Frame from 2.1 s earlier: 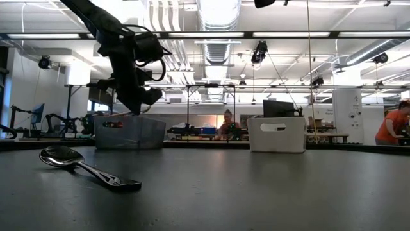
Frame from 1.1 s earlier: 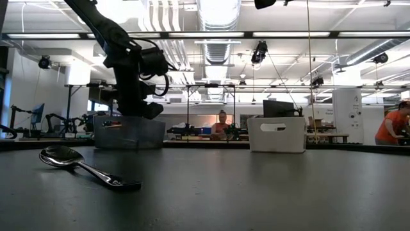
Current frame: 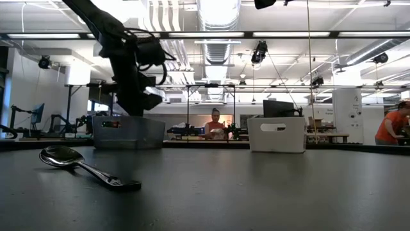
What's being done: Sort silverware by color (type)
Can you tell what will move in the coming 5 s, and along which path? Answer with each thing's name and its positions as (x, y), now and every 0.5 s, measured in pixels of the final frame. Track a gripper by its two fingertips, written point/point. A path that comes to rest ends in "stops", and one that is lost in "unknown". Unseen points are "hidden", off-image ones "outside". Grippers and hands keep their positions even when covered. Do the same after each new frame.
left gripper: (136, 123)/(142, 121) (136, 112)/(140, 110) (135, 94)/(138, 92) (133, 65)/(136, 62) (130, 36)/(133, 32) (122, 19)/(124, 15) (120, 23)/(122, 19) (115, 0)/(118, 0) outside outside outside
right gripper: outside outside outside outside (229, 3)/(229, 6) (188, 33)/(190, 47) (149, 64)/(156, 73) (120, 71)/(131, 81) (110, 109)/(124, 116) (91, 98)/(110, 105) (60, 58)/(81, 72)

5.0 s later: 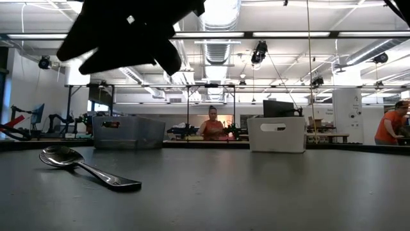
silver spoon: (86, 167) (86, 167) (86, 167) (91, 167) (98, 166) (105, 165) (112, 155) (120, 141) (133, 123) (167, 94) (197, 81)
right gripper: (60, 58)/(81, 72) (60, 90)/(85, 100) (61, 122)/(88, 127) (67, 141)/(91, 144) (77, 153)/(93, 153) (86, 164)/(96, 162) (97, 159)/(104, 157) (109, 145)/(115, 144) (125, 127)/(131, 126) (163, 95)/(167, 95) (194, 81)/(198, 80)

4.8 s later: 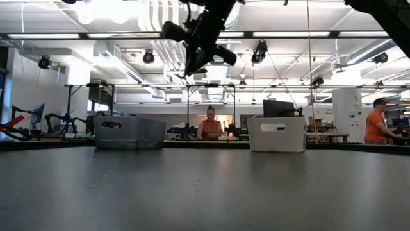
silver spoon: (188, 76) (211, 86) (233, 91) (240, 92) (248, 89) hidden hidden hidden hidden hidden hidden
right gripper: (185, 76)/(188, 76) (208, 86)/(212, 85) (232, 91)/(234, 91) (240, 91)/(242, 91) (248, 88)/(251, 88) (256, 93)/(259, 93) (263, 106)/(267, 106) (271, 119)/(274, 119) (272, 126)/(275, 126) (273, 128)/(276, 128) (275, 129)/(278, 129)

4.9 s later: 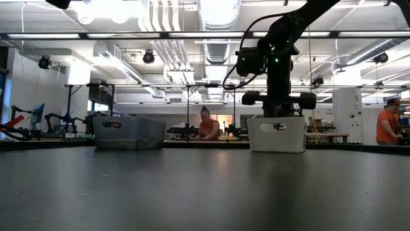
right gripper: (275, 129)/(278, 129) (277, 131)/(280, 131) (279, 138)/(283, 138) (278, 138)/(283, 138) (276, 137)/(282, 137) (273, 137)/(284, 137) (269, 129)/(283, 130) (245, 106)/(257, 108) (217, 80)/(226, 83) (189, 53)/(195, 58) (204, 42)/(208, 47)

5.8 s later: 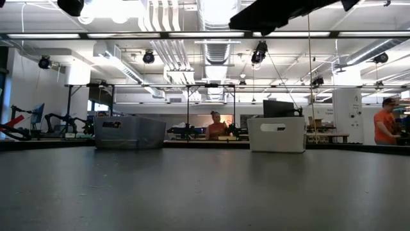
left gripper: outside (99, 0)/(100, 0) (94, 3)/(95, 0) (95, 13)/(96, 9) (98, 25)/(98, 21) (101, 37)/(101, 32) (101, 42)/(100, 37) (99, 45)/(99, 40) (98, 48)/(97, 44) (101, 52)/(100, 48) (103, 55)/(102, 50)
right gripper: (229, 23)/(230, 28) (250, 16)/(251, 20) (265, 22)/(266, 26) (277, 31)/(278, 35) (288, 39)/(289, 43) (300, 47)/(300, 52) (306, 53)/(306, 57) (311, 57)/(311, 62) (316, 62)/(316, 67) stops

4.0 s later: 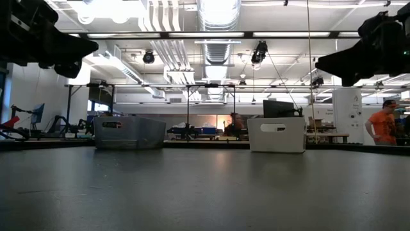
left gripper: (98, 48)/(97, 44) (101, 52)/(100, 48) stops

